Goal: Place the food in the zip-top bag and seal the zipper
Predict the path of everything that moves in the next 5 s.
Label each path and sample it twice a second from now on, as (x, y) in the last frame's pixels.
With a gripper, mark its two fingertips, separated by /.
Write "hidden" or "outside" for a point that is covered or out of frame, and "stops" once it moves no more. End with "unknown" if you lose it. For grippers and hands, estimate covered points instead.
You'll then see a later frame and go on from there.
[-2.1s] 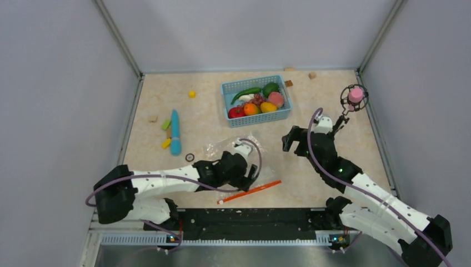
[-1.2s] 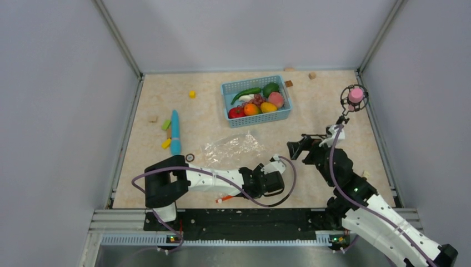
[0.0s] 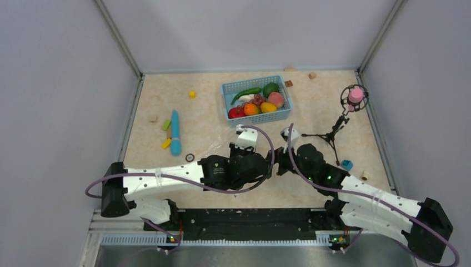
clear zip-top bag with orange zipper: (234, 159) (234, 158) (233, 156) (228, 153) (218, 150) (214, 148) (215, 147) (213, 141) (204, 133) stops
robot's left gripper: (246, 151)/(246, 151) (243, 148)/(243, 148) (244, 148)/(244, 148) (214, 144)/(221, 144) (203, 153)/(225, 151) (215, 154)/(215, 154) (202, 142)/(202, 142) (204, 141)/(204, 141) (199, 134)/(199, 134) (198, 136)/(198, 136) (196, 137)/(196, 137)
robot's right gripper: (255, 165)/(270, 157) (251, 158)/(265, 148) (249, 151)/(264, 147) (245, 147)/(246, 147) (225, 146)/(225, 145) (225, 146)/(225, 146) (245, 136)/(245, 136) (236, 136)/(248, 130) (242, 117)/(261, 110) (240, 108)/(259, 103) (246, 109)/(256, 106)

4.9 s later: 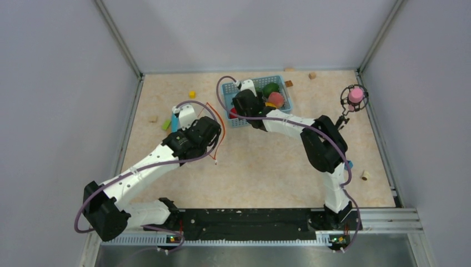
clear zip-top bag with orange zipper: (202, 134) (202, 135) (202, 136) (202, 136) (202, 136) (202, 136) (203, 137) (203, 137) (204, 138) (207, 143) (206, 142)
orange and green mango: hidden hidden hidden hidden hidden hidden hidden hidden (219, 132) (209, 149) (202, 154)
red tomato: (236, 113) (240, 112) (243, 108) (243, 106) (243, 115) (240, 113) stops
bunch of red grapes: hidden hidden (255, 116) (255, 117) hidden hidden hidden (259, 115) (263, 112) stops
yellow lemon: (269, 108) (270, 108) hidden hidden (279, 109) (279, 109) (279, 109) hidden (279, 112) stops
robot's left gripper: (196, 137)/(196, 137) (196, 137)/(196, 137) (200, 139)/(200, 139) (201, 140)/(201, 140) (201, 139)/(201, 139) (201, 139)/(201, 139) (201, 139)/(201, 139) (203, 140)/(203, 140) (206, 141)/(206, 141) (209, 141)/(209, 141) (205, 140)/(205, 140)
robot's right gripper: (243, 110)/(258, 106) (250, 109)/(262, 106) (252, 103)/(265, 99) (254, 100)/(267, 98) (248, 110)/(265, 106) (247, 116)/(262, 106) (256, 113)/(261, 109) (254, 105)/(262, 99) (217, 133)/(223, 126) (215, 134)/(229, 126) (225, 123)/(243, 116)

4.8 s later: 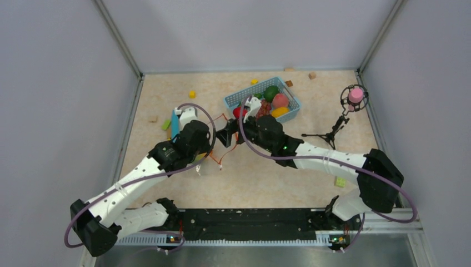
orange and green mango: (204, 154) (199, 153) (199, 153) (199, 153) (199, 153) (199, 154) (201, 155) (201, 160) (199, 164) (196, 166) (193, 167)
red tomato: (240, 114) (240, 114) (241, 114) (242, 115) (248, 115) (239, 120) (226, 131) (223, 141) (217, 147) (212, 148) (205, 153)
robot's right gripper: (216, 132)/(233, 123) (243, 105)/(262, 105) (237, 107)/(255, 108) (236, 112)/(253, 114) (238, 114)/(254, 115) (238, 110)/(252, 107) (215, 134)/(227, 127) (214, 137)/(229, 134) (212, 139)/(229, 134) (225, 117)/(244, 112) (250, 103)/(269, 105)

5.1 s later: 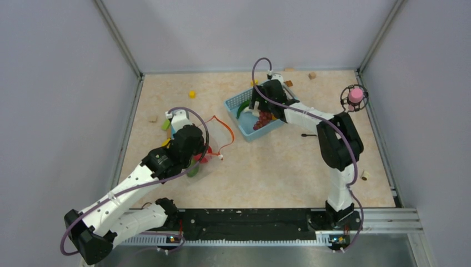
clear zip-top bag with orange zipper: (206, 145) (206, 145) (206, 145) (207, 146) (207, 146) (208, 147) (209, 148) (209, 150) (209, 150) (210, 152) (211, 154)
red tomato: (202, 154) (202, 154) (203, 155) (204, 155) (204, 155) (205, 156) (207, 157) (210, 157) (210, 158) (209, 161) (208, 163)
bunch of red grapes: (263, 119) (261, 119) (261, 119) (262, 119) (270, 111) (268, 103) (241, 121) (223, 137) (220, 146) (217, 152) (218, 153)
robot's right gripper: (249, 104)/(267, 106) (248, 105)/(265, 107) (256, 107)/(268, 108) (262, 107)/(264, 107) (270, 96)/(272, 96) (273, 84)/(275, 84) (238, 112)/(240, 111) (221, 129)/(222, 129) (216, 143)/(222, 141) (214, 146)/(229, 141) (227, 141)/(244, 136)

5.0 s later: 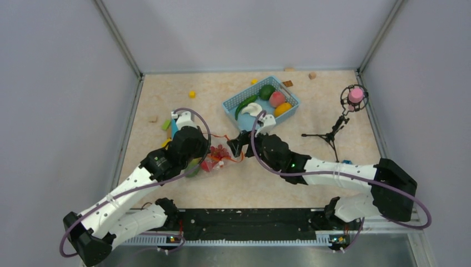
clear zip-top bag with orange zipper: (211, 154) (211, 154) (211, 143) (208, 149) stops
orange and green mango: (192, 168) (193, 168) (212, 164) (202, 174) (197, 178) stops
red tomato: (208, 163) (209, 163) (216, 151) (207, 156) (204, 158) stops
bunch of red grapes: (219, 153) (219, 153) (212, 137) (206, 145) (203, 149) stops
robot's left gripper: (209, 143)/(209, 143) (209, 143)/(209, 143) (204, 140)/(204, 140) (195, 140)/(195, 140) stops
robot's right gripper: (228, 141)/(245, 137) (239, 153)/(240, 153) (218, 135)/(218, 134) (224, 131)/(234, 124) (243, 106)/(262, 102) (242, 111)/(261, 109) (244, 114)/(258, 112) (256, 112)/(258, 112) (256, 95)/(262, 94) (245, 110)/(261, 106) (254, 112)/(255, 111)

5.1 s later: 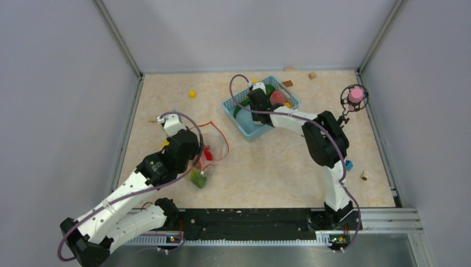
white mushroom: (258, 116) (241, 118) (213, 144) (212, 155) stops
long green chili pepper: (244, 104) (244, 104) (245, 103) (245, 103) (245, 104) (244, 104) (243, 104) (242, 103) (244, 103) (250, 99) (253, 85)
robot's right gripper: (256, 114)/(258, 114) (238, 108)/(240, 107) (211, 142)/(213, 141) (204, 156)/(215, 146) (219, 127)/(236, 120) (247, 102)/(262, 107) (244, 102)/(255, 108) (243, 98)/(250, 102) (245, 98)/(248, 100) (252, 101)/(254, 102) (251, 78)/(253, 79)

